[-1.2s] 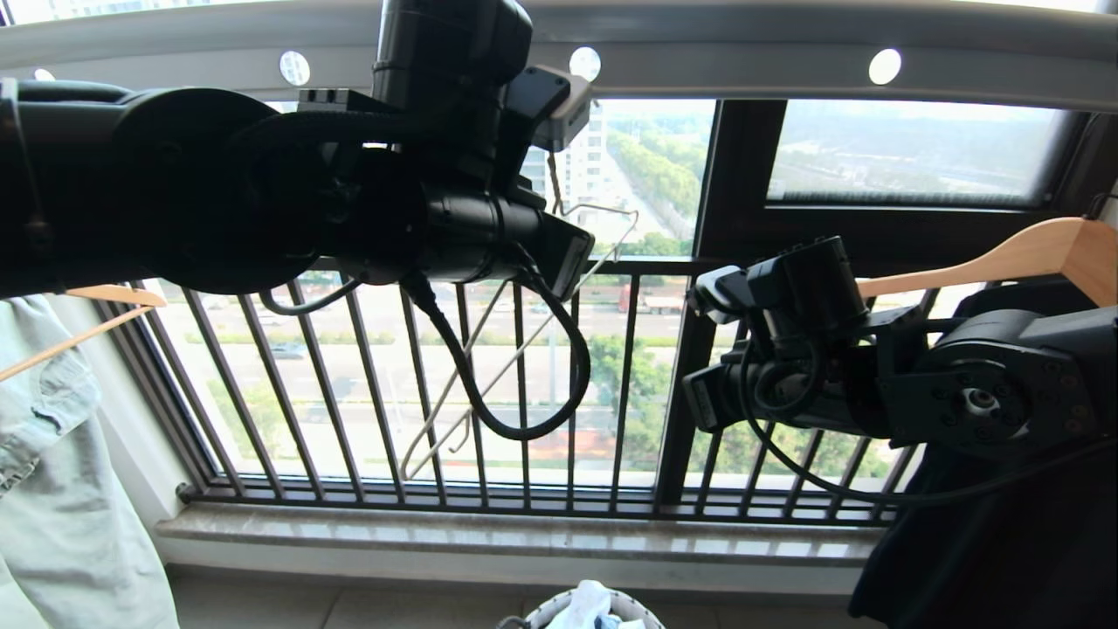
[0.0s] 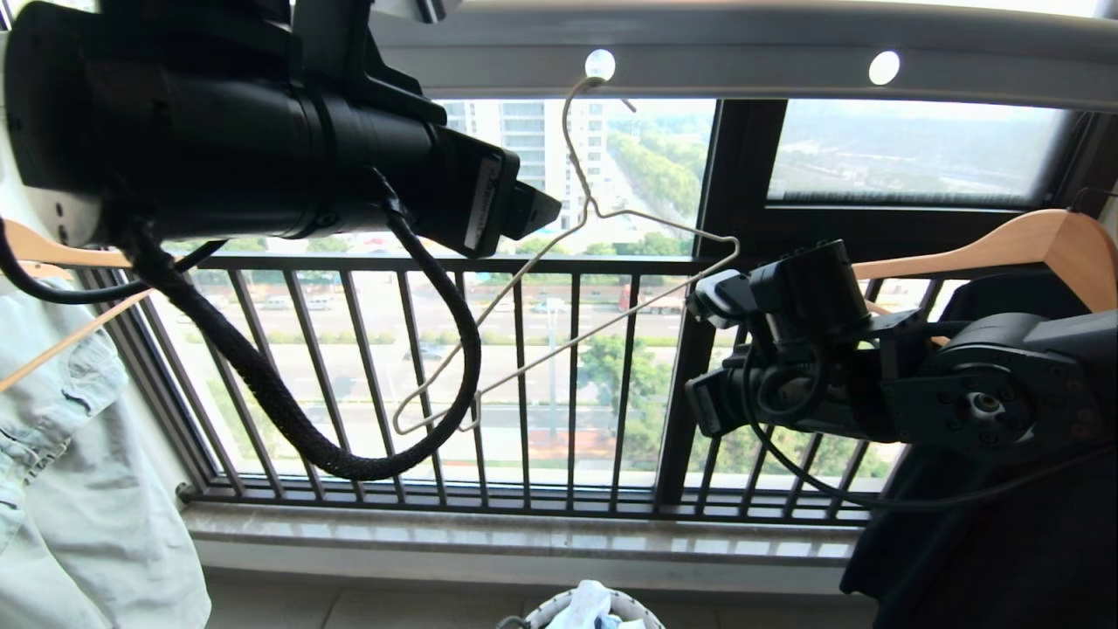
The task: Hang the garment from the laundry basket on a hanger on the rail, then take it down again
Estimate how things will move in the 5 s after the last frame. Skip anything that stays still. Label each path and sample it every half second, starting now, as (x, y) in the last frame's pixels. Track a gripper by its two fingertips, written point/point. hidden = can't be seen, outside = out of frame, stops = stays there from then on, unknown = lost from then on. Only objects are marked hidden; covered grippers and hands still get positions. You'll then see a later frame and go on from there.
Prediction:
thin wire hanger: (564, 274) (560, 285) (595, 314) (546, 314) (564, 310) (591, 304) (608, 309) (658, 316) (626, 317) (596, 318) (597, 312)
robot's left gripper: (451, 156)/(563, 198) (347, 105)/(469, 142) (240, 123)/(246, 124) (4, 267)/(10, 268) outside outside outside outside outside stops
robot's right gripper: (700, 390)/(701, 389) (707, 402)/(708, 401) (724, 404)/(725, 403) (769, 410)/(771, 409) (927, 395)/(929, 394) outside outside outside outside outside outside

